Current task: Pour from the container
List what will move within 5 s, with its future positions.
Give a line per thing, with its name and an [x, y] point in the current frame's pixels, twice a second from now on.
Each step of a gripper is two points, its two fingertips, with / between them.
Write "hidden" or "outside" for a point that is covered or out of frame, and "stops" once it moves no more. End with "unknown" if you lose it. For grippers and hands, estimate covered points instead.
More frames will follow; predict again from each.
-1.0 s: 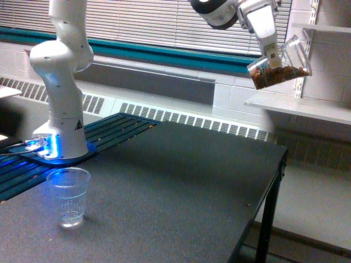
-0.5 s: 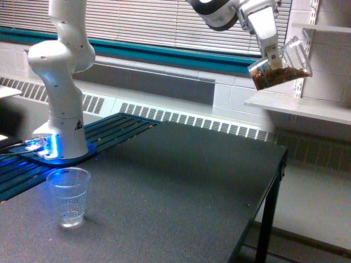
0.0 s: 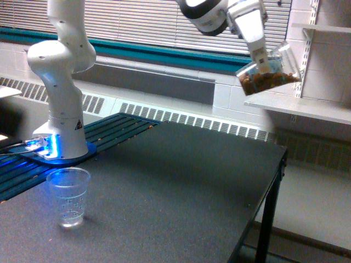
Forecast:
clear plastic jar: [269, 70] [229, 78] [177, 90] [129, 110] [98, 122] [68, 129] [48, 137] [37, 141] [38, 146] [35, 147] [34, 145]
brown almonds: [265, 82] [226, 90] [172, 102] [124, 121] [93, 131] [63, 137] [44, 143] [33, 148] [35, 153] [38, 163] [44, 176]
gripper: [266, 79]/[266, 80] [226, 86]/[227, 87] [175, 98]/[176, 99] [129, 118]/[130, 118] [99, 129]/[101, 129] [69, 134]/[71, 134] [48, 140]/[50, 140] [34, 144]/[36, 144] [37, 148]/[39, 148] [33, 149]/[35, 149] [33, 146]/[34, 146]

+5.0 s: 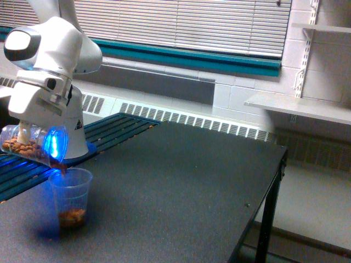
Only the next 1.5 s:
brown almonds: [44, 176] [56, 191] [67, 207] [72, 212]

